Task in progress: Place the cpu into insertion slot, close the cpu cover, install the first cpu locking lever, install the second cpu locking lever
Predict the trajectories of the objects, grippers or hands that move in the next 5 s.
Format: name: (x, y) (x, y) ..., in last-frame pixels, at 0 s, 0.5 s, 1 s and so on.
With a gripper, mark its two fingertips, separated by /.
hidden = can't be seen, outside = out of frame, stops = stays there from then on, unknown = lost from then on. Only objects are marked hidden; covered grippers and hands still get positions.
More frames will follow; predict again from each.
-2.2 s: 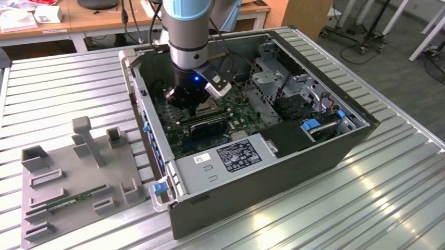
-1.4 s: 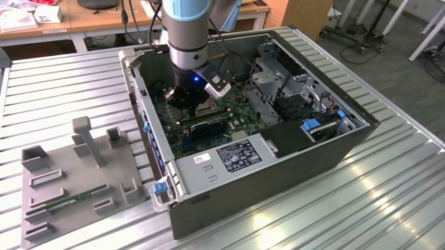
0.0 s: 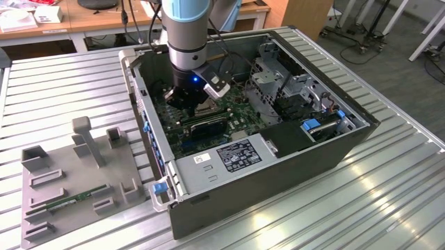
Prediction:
gripper: (192, 116)/(192, 116) (192, 116)/(191, 116) (192, 116)/(191, 117) (191, 117)/(191, 117) (191, 117)/(191, 117) (191, 116)/(191, 117) (191, 116)/(191, 116) (191, 114)/(191, 114) (191, 109)/(191, 109) (191, 104)/(191, 104) (191, 104)/(191, 104)

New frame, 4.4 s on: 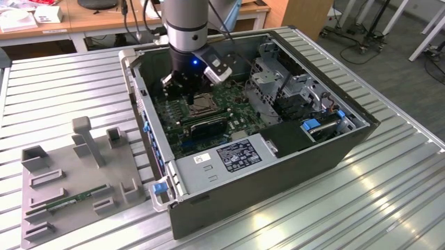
gripper: (191, 105)/(191, 105) (191, 104)/(191, 104) (194, 103)/(193, 103) (198, 102)/(198, 102) (201, 101)/(201, 101) (202, 102)/(202, 102) (203, 103)/(203, 103) stops

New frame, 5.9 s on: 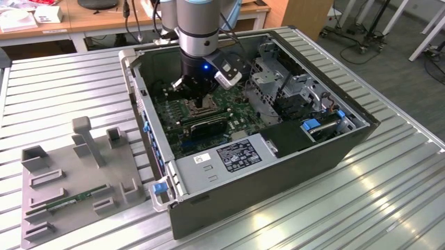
gripper: (199, 108)/(199, 108) (198, 110)/(198, 110) (196, 113)/(196, 113) (195, 116)/(194, 116) (194, 117)/(194, 117) stops

